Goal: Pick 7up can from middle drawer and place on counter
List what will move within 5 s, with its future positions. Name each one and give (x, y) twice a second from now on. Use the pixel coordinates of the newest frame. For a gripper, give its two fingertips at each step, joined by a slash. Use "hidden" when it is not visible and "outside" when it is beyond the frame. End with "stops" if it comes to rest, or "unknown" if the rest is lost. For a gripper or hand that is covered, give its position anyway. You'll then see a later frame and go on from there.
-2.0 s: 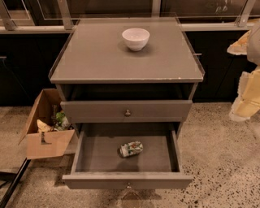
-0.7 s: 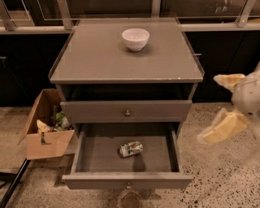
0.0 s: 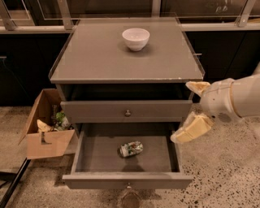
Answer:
robot gripper with yellow fingers: (186, 84)/(171, 139) (186, 85)/(173, 140) (183, 87)/(172, 142) (180, 90)/(170, 144) (176, 97)/(163, 147) (177, 96)/(163, 145) (175, 101)/(162, 149) (169, 107)/(160, 154) (163, 111)/(158, 156) (160, 114)/(156, 158) (159, 119)/(154, 162)

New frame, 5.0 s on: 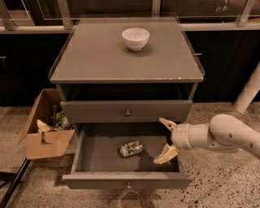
robot gripper with yellow fingers: (159, 119)/(154, 162) (157, 122)/(151, 163) (153, 125)/(147, 164) (146, 128)/(141, 165) (147, 129)/(139, 165) (144, 130)/(136, 164) (141, 129)/(134, 162) (139, 129)/(132, 162) (136, 130)/(130, 162) (135, 132)/(128, 164) (133, 136)/(127, 163)

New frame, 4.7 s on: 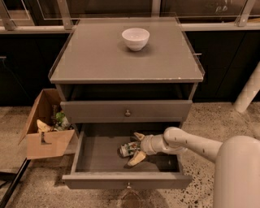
7up can: (131, 149) (130, 148) (128, 148) (127, 149) (127, 149) (128, 148) (130, 147) (131, 142) (130, 137) (128, 135) (127, 129)
robot gripper with yellow fingers: (134, 133)/(128, 164) (133, 137)/(127, 163) (131, 139)/(127, 160) (130, 142)/(126, 157) (130, 142)/(126, 156) (131, 142)/(127, 156) (134, 140)/(129, 155) (136, 136)/(130, 152) (135, 131)/(130, 147) (132, 128)/(128, 144) (131, 121)/(128, 138)

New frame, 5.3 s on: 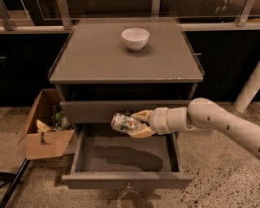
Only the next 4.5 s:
7up can: (127, 124) (122, 108) (118, 92) (116, 79) (117, 75) (121, 65) (123, 54) (124, 50) stops
robot gripper with yellow fingers: (130, 116)/(127, 133) (126, 99)/(124, 117) (122, 81)/(121, 101) (119, 68)/(119, 89) (119, 64)/(120, 84) (123, 54)/(123, 73) (127, 44)/(127, 63) (128, 40)/(128, 58) stops

